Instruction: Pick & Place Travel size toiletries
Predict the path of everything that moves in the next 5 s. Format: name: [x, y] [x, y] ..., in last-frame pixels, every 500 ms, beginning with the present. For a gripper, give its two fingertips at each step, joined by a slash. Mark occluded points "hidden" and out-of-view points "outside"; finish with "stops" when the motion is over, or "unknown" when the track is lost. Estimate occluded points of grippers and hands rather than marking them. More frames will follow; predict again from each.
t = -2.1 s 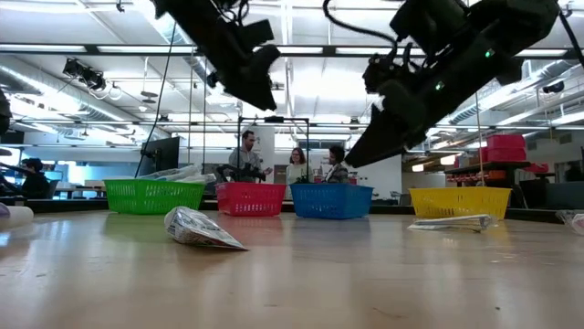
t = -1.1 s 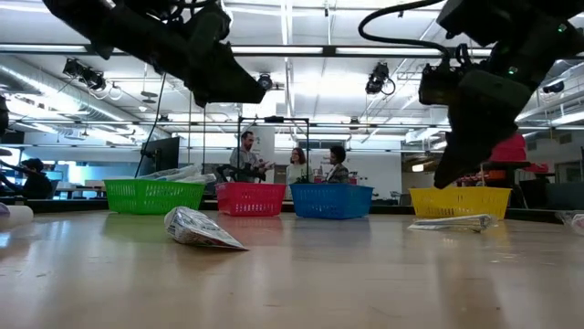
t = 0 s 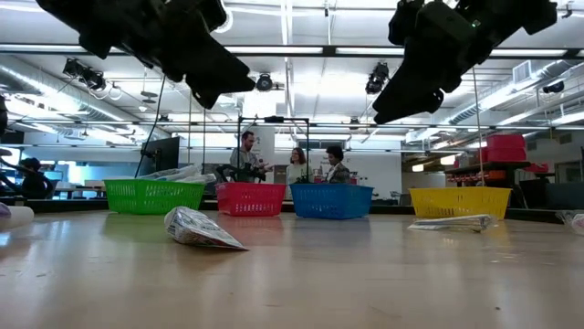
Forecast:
white and purple toiletry tube: [201, 228] [201, 228] [208, 224] [233, 209] [270, 184] [306, 159] [320, 148] [320, 151] [338, 161] [386, 166] [433, 172]
robot's left gripper: [254, 86]/[250, 75] [241, 118]/[226, 100] [210, 226]/[179, 221] [203, 238]/[183, 239] [284, 188]/[281, 188] [315, 156]/[316, 155] stops
robot's right gripper: [376, 109]/[378, 121] [370, 105]/[372, 118] [369, 103]/[370, 116] [368, 104]/[370, 118] [355, 138]/[355, 150] [328, 152]/[333, 156] [326, 149]/[327, 151] [327, 149]/[327, 150] [361, 179]/[361, 180] [424, 132]/[426, 131] [450, 164]/[453, 164]

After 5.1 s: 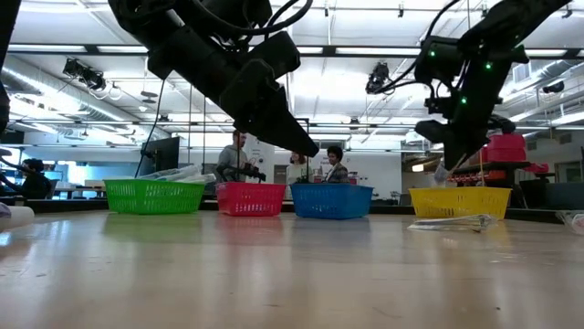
pink toothbrush in clear wrapper: [574, 221] [574, 221] [574, 221] [575, 221] [578, 220] [581, 218] hidden [514, 190] [422, 130] [376, 99] [346, 79]
robot's left gripper: [316, 154]/[317, 153] [316, 154]/[317, 153] [316, 154]/[317, 153] [316, 154]/[317, 153] [316, 154]/[317, 153] [316, 154]/[318, 152] [316, 154]/[318, 152] [319, 150]/[322, 147] [342, 111]/[349, 100] [350, 88]/[358, 72] [349, 89]/[356, 74]
robot's right gripper: [451, 168]/[454, 168] [464, 193]/[476, 191] [429, 171]/[443, 172] [515, 160]/[527, 165] outside outside outside [506, 205]/[507, 206] [367, 78]/[367, 80] [351, 54]/[351, 56] [338, 49]/[338, 50]

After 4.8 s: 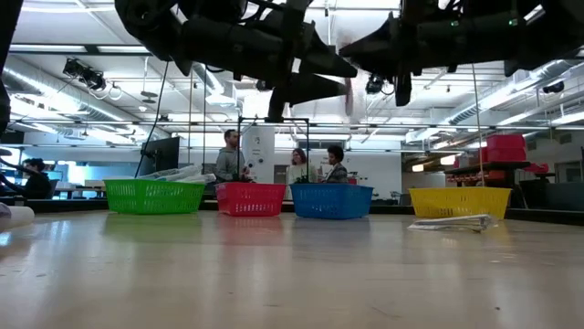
pink toothbrush in clear wrapper: [349, 80] [342, 78] [325, 102] [228, 102] [173, 152] [170, 167] [168, 177] stops
flat clear toiletry packet: [452, 223] [452, 223] [452, 223] [452, 223] [452, 223] [452, 223] [452, 223] [452, 223] [454, 223] [454, 222] [384, 169]
robot's left gripper: [350, 88]/[357, 73] [351, 86]/[354, 80] [333, 117]/[334, 115] [228, 115]/[230, 114] [179, 152]/[181, 152] [155, 186]/[159, 187] [163, 176]/[172, 180] [185, 154]/[195, 156] [224, 127]/[234, 125] [231, 124]/[240, 121] [265, 98]/[271, 91]
robot's right gripper: [340, 55]/[340, 57] [337, 51]/[337, 54] [337, 71]/[339, 84] [339, 89]/[346, 109] [340, 91]/[346, 109] [340, 91]/[346, 110] [340, 92]/[347, 111] [386, 171]/[392, 183] [449, 214]/[450, 216] [467, 239]/[464, 235] [375, 165]/[375, 166]

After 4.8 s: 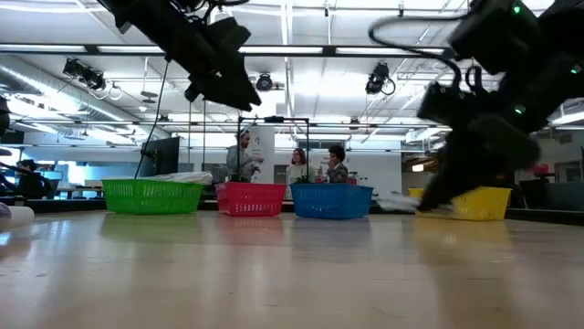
flat clear toiletry packet: [416, 205] [335, 116] [308, 120] [304, 113] [302, 108] [299, 102] [298, 98] [294, 107] [287, 131] [260, 158] [260, 183]
robot's left gripper: [250, 110]/[259, 105] [275, 110]/[277, 105] [283, 115]/[283, 112] [286, 109]/[284, 104] [295, 95]/[293, 88] [298, 89]/[295, 82] [297, 90]/[295, 83] [297, 88]/[296, 85] [281, 118]/[282, 117] [254, 147]/[256, 147] [260, 181]/[264, 181]
robot's right gripper: [423, 211]/[422, 211] [335, 118]/[335, 121] [309, 122]/[310, 126] [305, 116]/[305, 120] [298, 104]/[298, 108] [299, 104]/[298, 108] [296, 95]/[296, 99] [297, 94]/[296, 100] [303, 129]/[309, 137] [331, 175]/[336, 178] [332, 176]/[336, 179]

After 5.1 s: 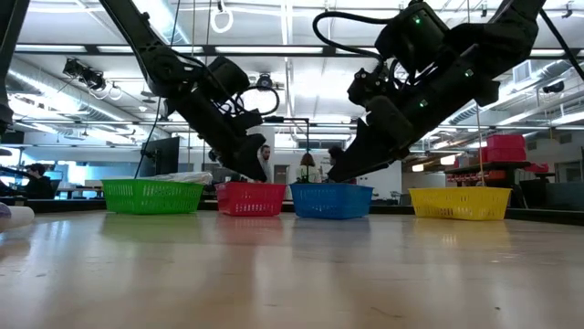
white toiletry tube with white cap: [11, 218] [11, 218] [11, 218] [11, 218] [11, 218] [20, 218] [116, 193] [269, 138] [311, 111] [308, 99] [321, 74]
robot's left gripper: [261, 179]/[265, 180] [263, 151]/[270, 150] [256, 97]/[261, 82] [121, 125]/[144, 113] outside/[1, 166] outside [82, 224]/[86, 224] [306, 126]/[309, 125] [315, 106]/[318, 106] [312, 97]/[315, 97] [308, 70]/[311, 69]
robot's right gripper: [332, 176]/[336, 179] [332, 176]/[336, 180] [324, 161]/[326, 168] [314, 145]/[316, 152] [315, 145]/[316, 152] [314, 143]/[315, 151] [314, 143]/[315, 151] [317, 139]/[314, 150] [307, 132]/[317, 143] [312, 128]/[324, 135] [388, 70]/[399, 77]

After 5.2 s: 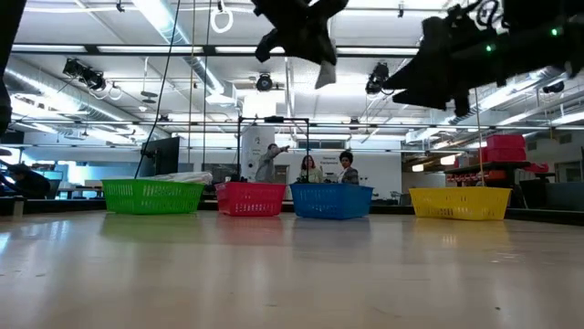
white toiletry tube with white cap: [328, 62] [346, 52] [346, 52] [346, 54] [346, 56] [353, 71] [369, 104] [427, 143] hidden hidden hidden
robot's left gripper: [328, 63]/[331, 61] [348, 51]/[352, 48] [348, 50]/[351, 47] [347, 50]/[351, 47] [345, 50]/[349, 48] [341, 54]/[352, 47] [308, 80]/[320, 79] [298, 92]/[309, 92] [297, 92]/[308, 93] [279, 92]/[288, 93] [199, 35]/[209, 35]
robot's right gripper: [384, 86]/[394, 97] [357, 61]/[364, 72] [341, 61]/[346, 72] [341, 69]/[343, 72] [342, 70]/[342, 71] [344, 78]/[344, 78] [372, 120]/[372, 120] [432, 151]/[432, 151] [463, 179]/[463, 179] [455, 179]/[464, 180] [411, 65]/[411, 70]

